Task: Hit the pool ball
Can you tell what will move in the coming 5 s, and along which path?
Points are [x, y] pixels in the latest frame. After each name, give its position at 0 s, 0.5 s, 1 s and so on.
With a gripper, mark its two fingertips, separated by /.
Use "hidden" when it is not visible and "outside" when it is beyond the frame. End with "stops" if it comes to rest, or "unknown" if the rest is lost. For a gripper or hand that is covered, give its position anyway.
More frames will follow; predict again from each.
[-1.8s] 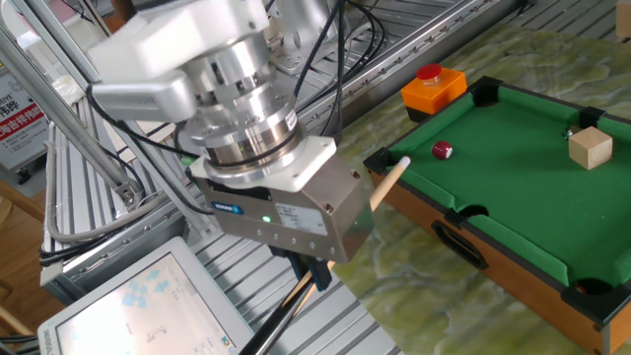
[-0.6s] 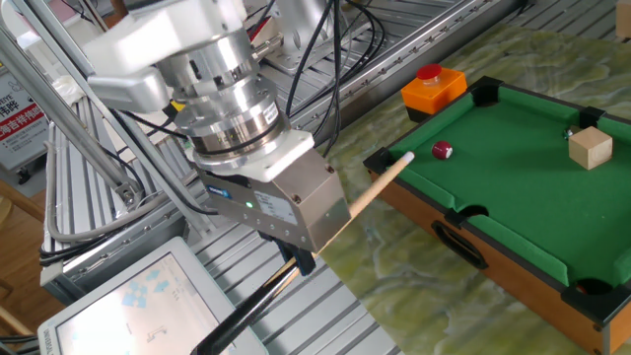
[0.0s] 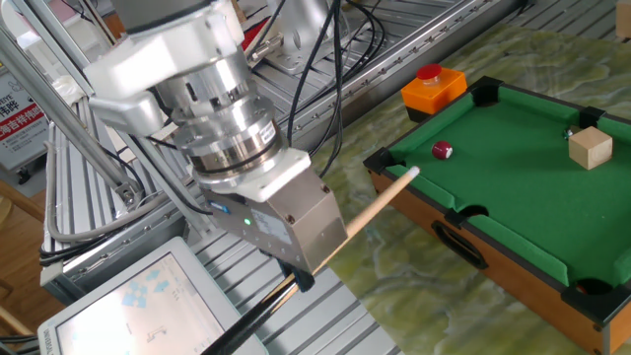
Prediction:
wooden pool cue with black handle: [301, 270] [299, 278] [304, 280] [311, 282] [313, 279] [313, 277] [313, 276] [315, 274] stops
robot gripper: [293, 281]/[306, 289] [288, 288]/[302, 296] [291, 293]/[305, 300] [296, 296]/[311, 303] [299, 294]/[314, 301] [300, 291]/[315, 298] [300, 290]/[315, 297] [302, 288]/[317, 295] [305, 287]/[321, 293] stops

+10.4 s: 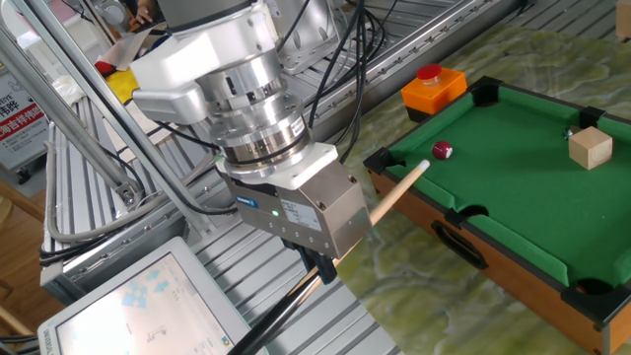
wooden pool cue with black handle: [322, 263] [323, 263] [324, 261] [328, 256] [347, 239] [354, 230] [342, 234] [328, 247] [315, 257] [320, 256] [331, 249]
robot gripper: [313, 276]/[328, 282] [314, 276]/[330, 282] [315, 273]/[331, 279] [319, 267]/[335, 273] [335, 246]/[352, 252] [342, 236]/[358, 242] [329, 242]/[346, 248] [317, 252]/[333, 258] [305, 262]/[321, 268] [309, 260]/[325, 266] [319, 254]/[336, 260]

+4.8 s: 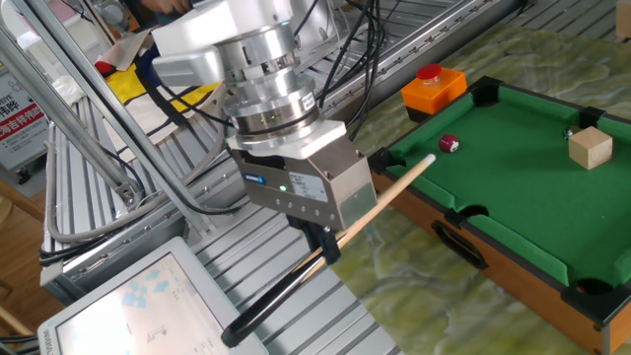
wooden pool cue with black handle: [328, 250] [334, 247] [337, 246] [348, 236] [356, 232] [346, 242] [331, 249] [333, 240] [345, 231] [349, 228] [348, 225]
dark red pool ball: [449, 143] [449, 143] [449, 143] [453, 138] [456, 131] stops
robot gripper: [317, 255]/[333, 261] [322, 252]/[339, 258] [325, 250]/[342, 256] [335, 241]/[351, 247] [343, 237]/[359, 243] [335, 248]/[351, 254] [320, 255]/[336, 261] [321, 246]/[338, 251] [332, 237]/[348, 243] [336, 234]/[351, 240] [335, 232]/[351, 238]

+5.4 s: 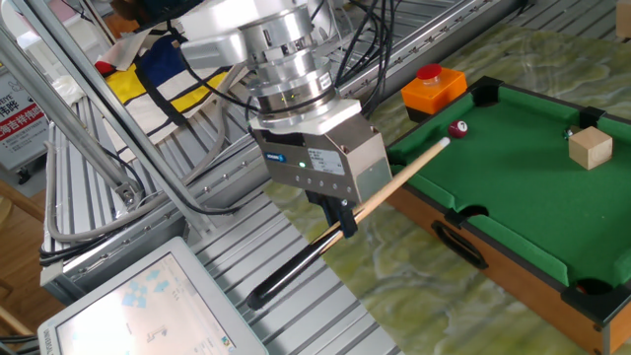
wooden pool cue with black handle: [348, 224] [375, 204] [380, 199] [356, 208] [341, 215] [343, 210] [347, 204] [350, 197] [357, 190] [349, 195] [341, 202]
dark red pool ball: [457, 129] [466, 119] [468, 113] stops
robot gripper: [334, 230]/[350, 236] [361, 211]/[377, 217] [367, 206]/[382, 211] [342, 214]/[358, 220] [327, 222]/[342, 227] [327, 218]/[342, 224] [330, 212]/[344, 219] [332, 206]/[346, 213] [340, 197]/[353, 204] [333, 202]/[346, 209] [326, 207]/[340, 213]

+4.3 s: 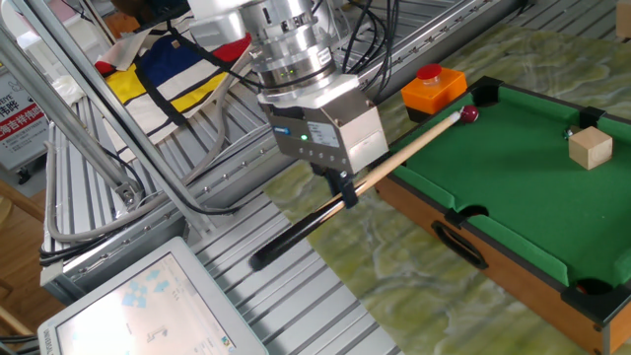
wooden pool cue with black handle: [355, 191] [341, 201] [348, 198] [357, 195] [366, 190] [367, 188] [373, 183] [379, 177] [378, 180] [366, 195] [383, 195]
dark red pool ball: [468, 113] [468, 113] [468, 113] [469, 113] [470, 111] [473, 109] [478, 106] [483, 102] [486, 100] hidden hidden
robot gripper: [337, 199]/[351, 206] [326, 207]/[340, 213] [333, 203]/[347, 210] [342, 200]/[356, 207] [349, 196]/[363, 203] [350, 195]/[364, 202] [356, 190]/[370, 196] [363, 185]/[376, 190] [362, 187]/[376, 194] [352, 201]/[368, 207] [369, 202]/[388, 205]

